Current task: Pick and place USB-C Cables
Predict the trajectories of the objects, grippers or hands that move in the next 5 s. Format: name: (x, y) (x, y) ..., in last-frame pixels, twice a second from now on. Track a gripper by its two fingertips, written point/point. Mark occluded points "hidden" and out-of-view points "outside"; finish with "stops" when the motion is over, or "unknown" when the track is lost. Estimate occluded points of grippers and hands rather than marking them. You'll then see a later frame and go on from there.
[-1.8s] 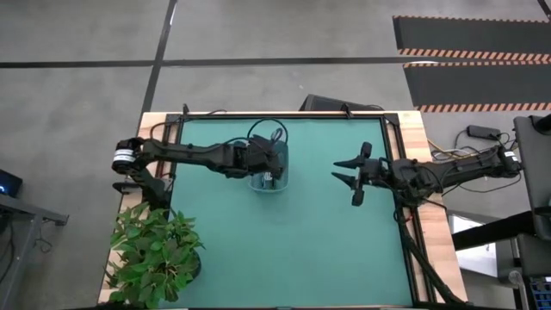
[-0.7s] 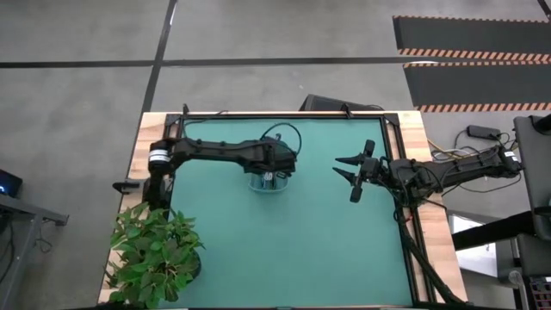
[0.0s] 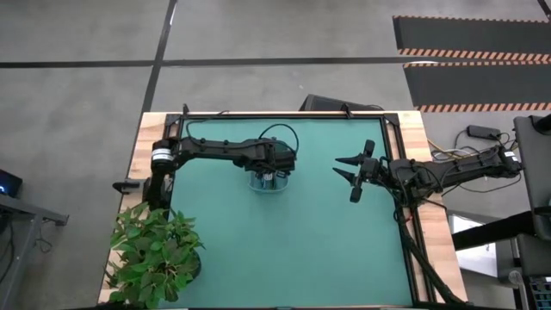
left gripper: (269, 158)/(274, 158) (268, 158)/(273, 158) (266, 159)/(271, 159) (264, 161)/(269, 161) (263, 161)/(270, 161) (262, 161)/(271, 161) (261, 161)/(272, 161) (265, 169)/(275, 168) (270, 177)/(277, 174) (266, 183)/(271, 180) (248, 187)/(250, 185)
right gripper: (335, 158)/(332, 168) (335, 158)/(332, 168) (335, 158)/(332, 168) (335, 159)/(332, 168) (335, 160)/(332, 168) (335, 160)/(332, 168) (335, 160)/(332, 169) (335, 162)/(333, 171) (336, 164)/(334, 173) (338, 165)/(336, 174) (343, 166)/(342, 174)

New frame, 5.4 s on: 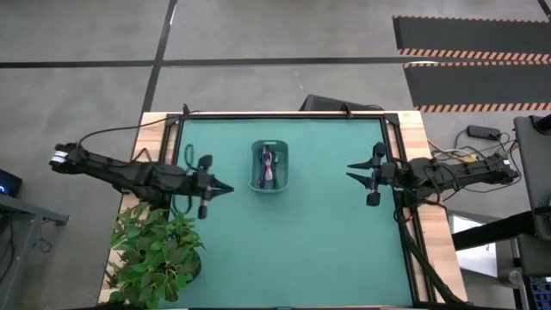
left gripper: (233, 190)/(233, 189) (220, 187)/(220, 186) stops
right gripper: (347, 166)/(346, 173) (365, 161)/(364, 166) (361, 165)/(360, 170) (357, 171)/(356, 176) (353, 171)/(352, 175) (354, 165)/(352, 169) stops

